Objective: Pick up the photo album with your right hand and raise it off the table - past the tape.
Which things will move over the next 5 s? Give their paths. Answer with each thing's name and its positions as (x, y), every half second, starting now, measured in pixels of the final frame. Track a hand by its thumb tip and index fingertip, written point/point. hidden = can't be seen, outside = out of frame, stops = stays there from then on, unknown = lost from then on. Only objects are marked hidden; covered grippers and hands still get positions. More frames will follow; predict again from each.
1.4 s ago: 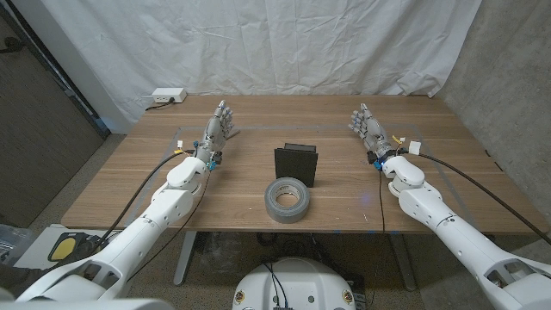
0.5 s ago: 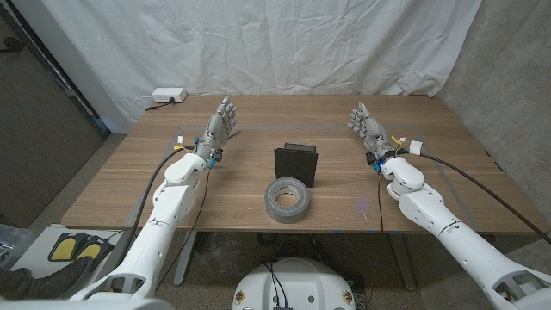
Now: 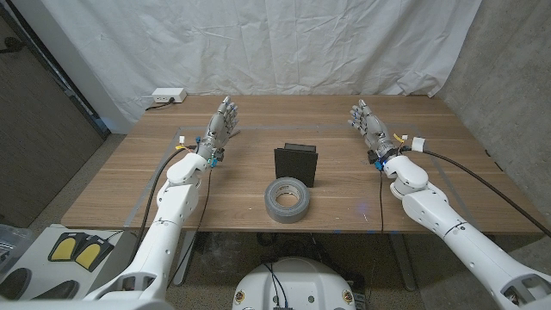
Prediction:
right robot hand: (361, 100)/(356, 106) (361, 98)/(357, 103) (362, 96)/(358, 99) (363, 94)/(359, 97) (365, 93)/(360, 94) (366, 92)/(360, 93) (364, 91)/(360, 92) (362, 91)/(360, 91) (361, 90)/(359, 90) (358, 89)/(356, 90) (354, 90)/(354, 87)

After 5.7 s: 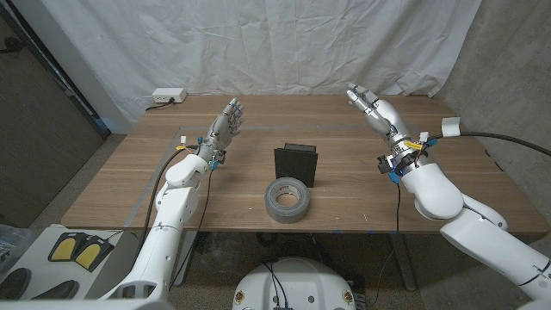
right robot hand: (348, 92)/(349, 84) (343, 94)/(346, 84) (336, 95)/(341, 84) (330, 97)/(337, 84) (325, 100)/(332, 84) (319, 105)/(327, 87) (311, 111)/(321, 89) (305, 117)/(317, 92) (300, 122)/(312, 93) (295, 127)/(307, 93) (293, 130)/(304, 93)

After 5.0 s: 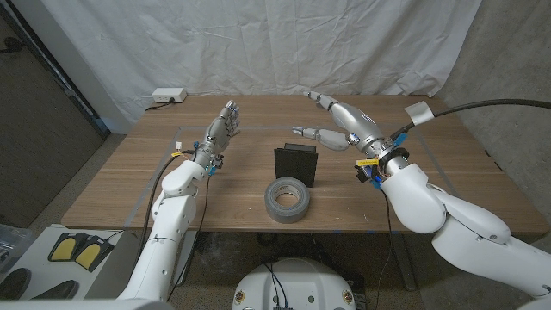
left robot hand: (231, 101)/(235, 104) (232, 101)/(235, 105) (232, 103)/(235, 105) (233, 103)/(236, 106) (234, 102)/(237, 105) (236, 100)/(240, 103) (241, 100)/(244, 103) stops
right robot hand: (293, 130)/(304, 93) (290, 132)/(300, 95) (288, 135)/(297, 99) (288, 138)/(296, 103) (288, 141)/(296, 109) (287, 143)/(296, 112) (286, 144)/(296, 113) (285, 144)/(295, 114) (284, 145)/(293, 114) (282, 148)/(291, 118) (280, 151)/(290, 121)

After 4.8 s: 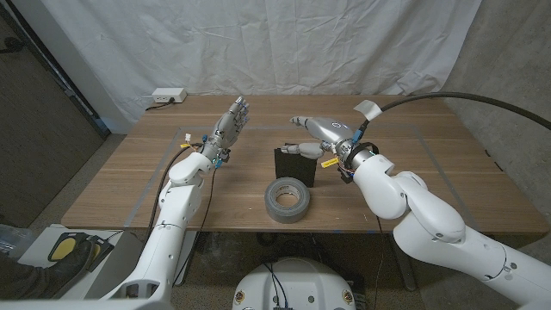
right robot hand: (281, 150)/(290, 120) (280, 152)/(289, 123) (280, 154)/(289, 125) (280, 156)/(289, 128) (279, 157)/(288, 130) (279, 158)/(288, 131) (281, 161)/(288, 134) (283, 162)/(288, 137) (283, 163)/(289, 140) stops

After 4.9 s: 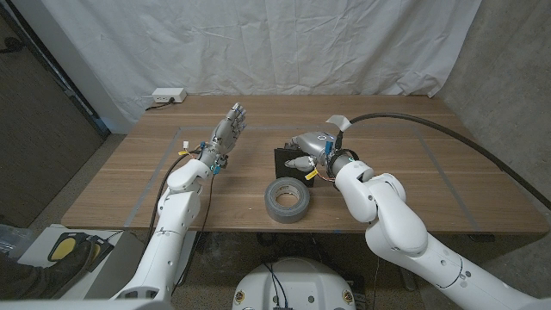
right robot hand: (285, 164)/(289, 144) (286, 163)/(290, 145) (287, 162)/(291, 146) (289, 161)/(292, 146) (290, 160)/(292, 147) (291, 159)/(292, 147) (291, 158)/(293, 147) (291, 156)/(293, 145) (291, 154)/(292, 143) (290, 152)/(292, 140) (288, 147)/(291, 136)

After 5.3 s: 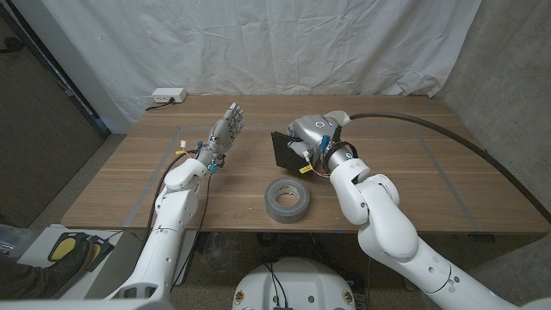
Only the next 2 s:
black photo album: (294, 153) (294, 149) (296, 143) (299, 137) (301, 131)
right robot hand: (288, 145)/(290, 133) (288, 139)/(290, 128) (289, 135)/(291, 122) (290, 129)/(292, 115) (291, 122)/(293, 109)

